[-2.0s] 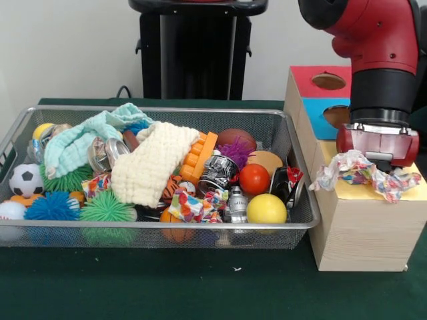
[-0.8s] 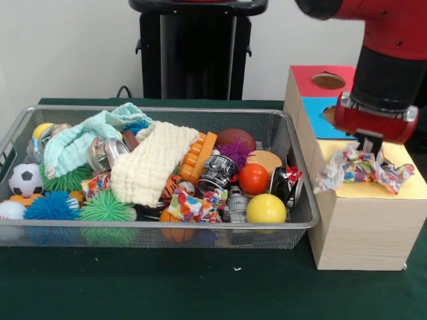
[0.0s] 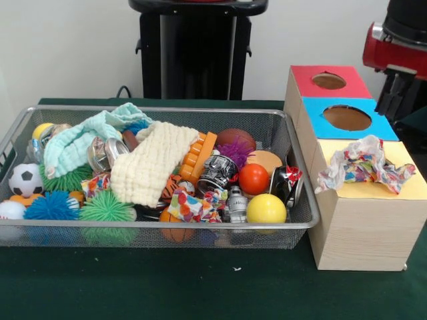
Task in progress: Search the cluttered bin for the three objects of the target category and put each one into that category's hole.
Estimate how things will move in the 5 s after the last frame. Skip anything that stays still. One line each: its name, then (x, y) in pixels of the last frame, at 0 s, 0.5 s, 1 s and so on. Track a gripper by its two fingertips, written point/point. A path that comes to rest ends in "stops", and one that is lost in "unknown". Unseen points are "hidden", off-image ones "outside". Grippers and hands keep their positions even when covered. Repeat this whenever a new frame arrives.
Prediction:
crumpled white and multicolored paper: (364, 167) (364, 167) (364, 167) (364, 168) (368, 166) (373, 172) (377, 176) (374, 173) (378, 173) stops
gripper: (378, 115)/(378, 115) (389, 115)/(389, 115) (390, 135)/(390, 135) (381, 152)/(381, 152) (364, 178)/(364, 178) (356, 201)/(356, 201) (367, 213)/(367, 213) (351, 189)/(351, 189) (360, 130)/(360, 130) (354, 116)/(354, 116) (330, 136)/(330, 136)

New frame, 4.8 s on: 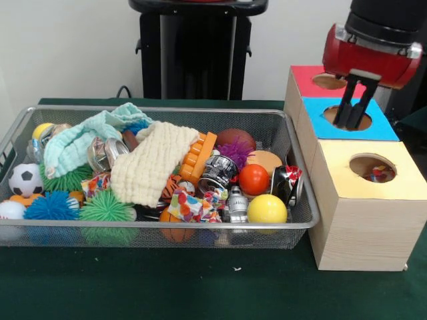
gripper: (342, 125)/(342, 125) (306, 155)/(306, 155) (252, 182)/(252, 182) (238, 190)/(208, 186) (241, 194)/(210, 191) (232, 206)/(203, 204) (216, 217)/(188, 215) (197, 234)/(181, 234) (190, 232)/(190, 232) (205, 216)/(179, 215) (207, 213)/(180, 212)

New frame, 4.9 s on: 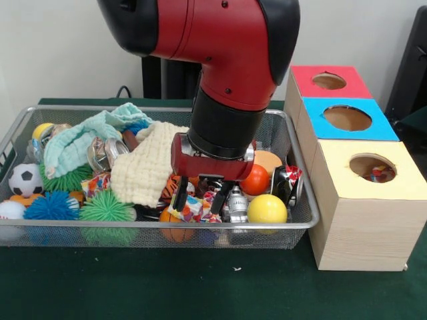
crumpled polka-dot paper: (198, 206) (197, 207) (209, 205) (220, 202) (236, 188) (262, 161) (295, 142) (340, 131) (371, 135) (377, 140) (375, 144)
gripper: (207, 213)/(180, 212) (203, 214)/(178, 213) (210, 210)/(185, 210) (210, 205)/(210, 205) (225, 191)/(224, 191) (251, 161)/(250, 161) (279, 141)/(278, 141) (327, 128)/(327, 128) (369, 140)/(368, 140) (371, 141)/(370, 142) (368, 143)/(368, 143)

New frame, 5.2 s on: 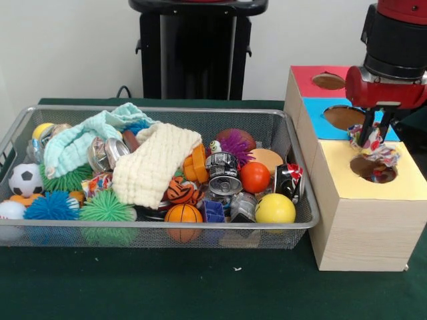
crumpled polka-dot paper: (374, 146) (363, 152) (366, 155) (375, 157) (381, 158) (381, 157) (379, 155) (377, 156) (373, 160) stops
gripper: (367, 145)/(366, 145) (354, 150)/(353, 150) (351, 152)/(351, 152) (370, 156)/(369, 156) (376, 158)/(375, 158) (383, 161)/(371, 161) (405, 166)/(375, 165) (407, 167)/(377, 166) (406, 168)/(376, 167) (413, 165)/(382, 164) (413, 161)/(382, 159)

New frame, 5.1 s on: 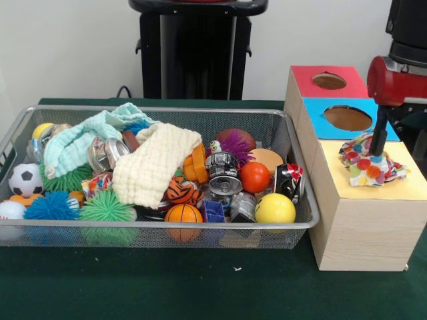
gripper: (407, 156)/(377, 154) (387, 144)/(387, 144) (392, 130)/(392, 130) (388, 127)/(388, 127) (379, 131)/(379, 131) (372, 133)/(372, 133) (367, 134)/(367, 134) (366, 135)/(366, 135) (372, 135)/(372, 135) (369, 137)/(369, 137) (363, 141)/(363, 141)

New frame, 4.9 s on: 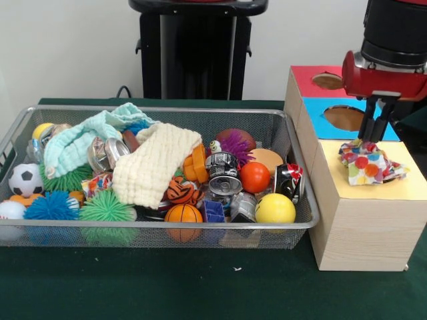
crumpled polka-dot paper: (370, 163) (371, 165) (374, 168) (378, 171) (377, 173) (379, 175) (378, 177) (376, 176) hidden (378, 179) (380, 177)
gripper: (365, 140)/(365, 140) (361, 145)/(361, 145) (370, 156)/(370, 156) (386, 170)/(386, 170) (382, 171)/(382, 171) (375, 171)/(375, 171) (372, 174)/(372, 174) (354, 194)/(354, 194) (362, 215)/(362, 215) (352, 191)/(352, 191) (369, 127)/(369, 127)

